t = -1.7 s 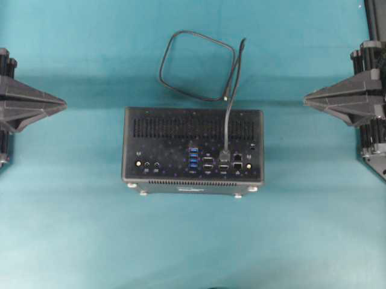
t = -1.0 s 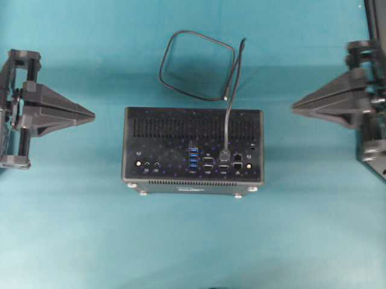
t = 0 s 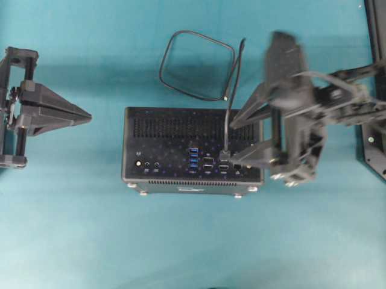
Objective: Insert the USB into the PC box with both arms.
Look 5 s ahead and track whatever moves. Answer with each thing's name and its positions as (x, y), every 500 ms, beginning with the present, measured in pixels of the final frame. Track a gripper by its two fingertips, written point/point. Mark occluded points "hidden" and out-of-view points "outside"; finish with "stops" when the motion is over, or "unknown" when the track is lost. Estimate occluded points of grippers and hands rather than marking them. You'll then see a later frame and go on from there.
black USB cable: (210, 86) (210, 86) (210, 86) (207, 84) (205, 83) (202, 81) (201, 81) (200, 82) stops
right gripper: (230, 126)/(230, 159) (225, 134)/(225, 163) (220, 142)/(220, 168) (214, 141)/(214, 160) (209, 140)/(209, 153) (204, 139)/(204, 145) (200, 141)/(200, 147) (197, 143)/(197, 149) (194, 145)/(194, 151) stops

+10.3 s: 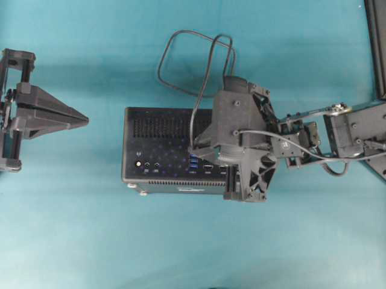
right gripper: (192, 146)/(190, 152) (191, 144)/(189, 149) (191, 145)/(189, 150) (192, 144)/(190, 150) (194, 145)/(192, 151) (193, 144)/(192, 153) (190, 134)/(187, 158) (188, 128)/(186, 149) (186, 143)/(185, 149) stops

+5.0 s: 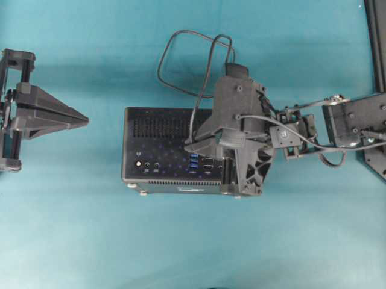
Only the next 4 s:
left gripper: (89, 120)/(89, 122) (89, 120)/(89, 122) (89, 120)/(89, 122) (89, 120)/(89, 122) (87, 119)/(87, 121) (85, 118)/(85, 121) (85, 118)/(85, 120) (84, 118)/(84, 120) (81, 116)/(81, 119)
right gripper: (186, 142)/(185, 148) (185, 140)/(184, 146) (187, 142)/(186, 149) (196, 137)/(196, 152) (211, 124)/(209, 151) (210, 131)/(208, 151) (194, 147)/(194, 150) (198, 146)/(198, 149) (218, 142)/(218, 145)

